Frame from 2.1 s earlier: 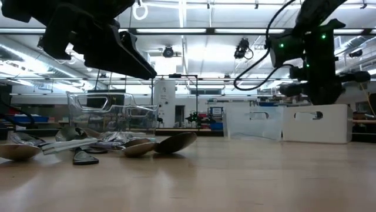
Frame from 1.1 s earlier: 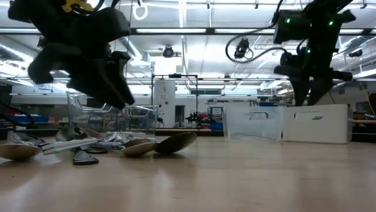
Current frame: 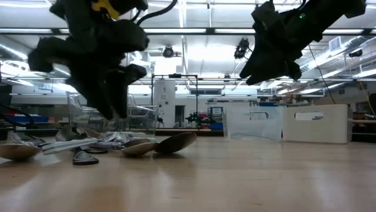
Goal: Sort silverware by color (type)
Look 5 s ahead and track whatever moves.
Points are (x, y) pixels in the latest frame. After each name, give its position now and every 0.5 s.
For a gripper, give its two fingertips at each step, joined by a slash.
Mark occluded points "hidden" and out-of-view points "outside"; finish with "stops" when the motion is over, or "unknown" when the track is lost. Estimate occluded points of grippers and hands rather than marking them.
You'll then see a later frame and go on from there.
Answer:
spoon with pale lavender handle: (25, 148) (25, 148) (25, 148) (28, 148) (22, 138) (5, 114) (41, 85) (107, 70) (154, 59) (189, 54) (207, 59)
spoon with white handle: (82, 143) (82, 143) (82, 143) (79, 142) (68, 140) (61, 141) stops
slim all-metal utensil: (54, 145) (54, 145) (54, 145) (52, 145) (46, 146) (42, 145) stops
robot's left gripper: (123, 118)/(110, 119) (73, 119)/(49, 116) (50, 141)/(20, 140) (33, 152)/(10, 154) (20, 142)/(8, 142) outside (25, 93)/(15, 89) (105, 85)/(101, 85) (151, 64)/(148, 65) (187, 60)/(184, 65) (208, 57)/(204, 61)
robot's right gripper: (241, 77)/(247, 84) (235, 91)/(242, 98) (234, 87)/(240, 95) (234, 83)/(240, 91) (229, 89)/(233, 93) (226, 91)/(230, 95) (221, 53)/(224, 57) (213, 68)/(215, 73) (213, 65)/(216, 72) (215, 52)/(216, 60) (211, 44)/(215, 59)

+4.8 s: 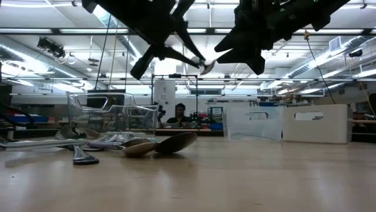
spoon with pale lavender handle: (203, 64) (213, 51) (220, 41) (233, 46) (259, 63) (285, 79) (298, 97) (311, 114) (313, 117) stops
robot's left gripper: (202, 60)/(199, 65) (210, 53)/(206, 58) (220, 33)/(217, 39) (221, 31)/(218, 38) (224, 19)/(220, 36) (205, 59)/(206, 63) (191, 87)/(188, 90) (179, 95)/(173, 99) (160, 89)/(151, 92) (131, 112)/(120, 112) (148, 116)/(138, 118)
robot's right gripper: (215, 50)/(217, 61) (206, 35)/(212, 52) (204, 26)/(207, 38) (204, 25)/(205, 28) (217, 42)/(218, 44) (263, 69)/(264, 70) (289, 95)/(292, 95) (307, 117)/(311, 116) (299, 114)/(310, 112) (268, 87)/(276, 89) (252, 74)/(258, 77)

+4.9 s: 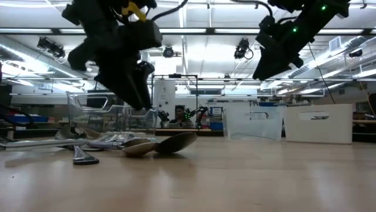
fork with white handle: (122, 139) (122, 139) (127, 140) (132, 125) (136, 93) (140, 67) (135, 83) (125, 102) (111, 117) (109, 124) (110, 132)
spoon with white handle: (60, 143) (60, 143) (63, 143) (67, 143) stops
large spoon with dark bowl: (152, 144) (152, 144) (161, 145) (167, 145) stops
robot's left gripper: (149, 109)/(140, 110) (151, 131)/(137, 137) (143, 145)/(137, 148) (142, 128)/(140, 129) (161, 71)/(160, 71) (153, 62)/(153, 62) (144, 79)/(145, 79) (133, 100)/(133, 100) (123, 111)/(124, 110) (120, 113)/(122, 112) (134, 94)/(137, 91)
robot's right gripper: (254, 78)/(260, 79) (250, 68)/(256, 72) (251, 66)/(256, 70) (250, 66)/(256, 70) (250, 66)/(255, 70) (250, 65)/(255, 69) (250, 63)/(255, 67) (249, 62)/(255, 66) (249, 61)/(254, 65) stops

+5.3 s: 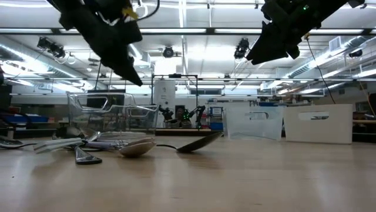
spoon with white handle: (68, 143) (65, 143) (63, 143) (60, 143) (60, 136) (80, 99) (105, 53) (111, 31) (122, 25) (136, 54) (134, 67)
all-metal silver spoon: (76, 145) (78, 146) (79, 146) (81, 147) (63, 146) stops
slim all-metal utensil: (41, 145) (41, 145) (40, 145) (40, 145) (27, 148) stops
spoon with purple handle: (120, 147) (120, 147) (120, 147) (120, 147) (128, 146) stops
robot's left gripper: (141, 85)/(139, 82) (105, 103)/(92, 101) (88, 126)/(65, 125) (71, 152)/(41, 155) (59, 152)/(53, 153) (94, 97)/(89, 98) (116, 51)/(113, 51) (131, 13)/(129, 12) (144, 13)/(144, 12) (149, 47)/(150, 47) (148, 56)/(149, 56)
robot's right gripper: (248, 59)/(252, 64) (246, 61)/(251, 66) (240, 71)/(245, 75) (239, 70)/(243, 75) (239, 70)/(244, 75) (239, 69)/(244, 74) (239, 70)/(244, 74) (239, 69)/(243, 74) (238, 67)/(243, 72) (239, 64)/(244, 70) (240, 64)/(244, 69)

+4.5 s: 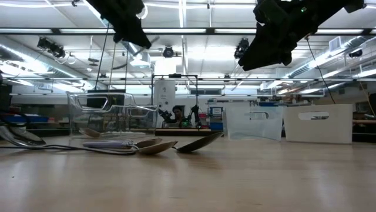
spoon with white handle: (136, 54) (134, 67) (131, 81) (123, 100) (110, 122) (108, 130) (109, 133) stops
robot's left gripper: (149, 47)/(150, 47) (148, 56)/(149, 56) (144, 75)/(145, 74) (136, 96)/(137, 95) (133, 116)/(134, 116) (128, 127)/(130, 127) (131, 120)/(136, 119) (140, 81)/(144, 80) (144, 59)/(145, 55) (135, 60)/(135, 54) (119, 72)/(116, 66)

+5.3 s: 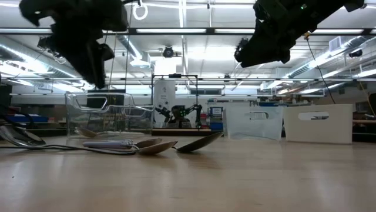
all-metal silver spoon: (63, 145) (63, 145) (63, 145) (63, 145) (62, 146) (58, 147) (51, 148) (65, 137) (79, 123) (92, 118) (115, 114)
robot's left gripper: (102, 88)/(94, 83) (81, 109)/(65, 107) (91, 105)/(78, 101) (90, 121)/(74, 119) (78, 136)/(57, 139) (67, 154)/(52, 158) (55, 150)/(53, 150) (64, 134)/(63, 134) (79, 121)/(79, 121) (94, 114)/(94, 114) (122, 110)/(122, 110)

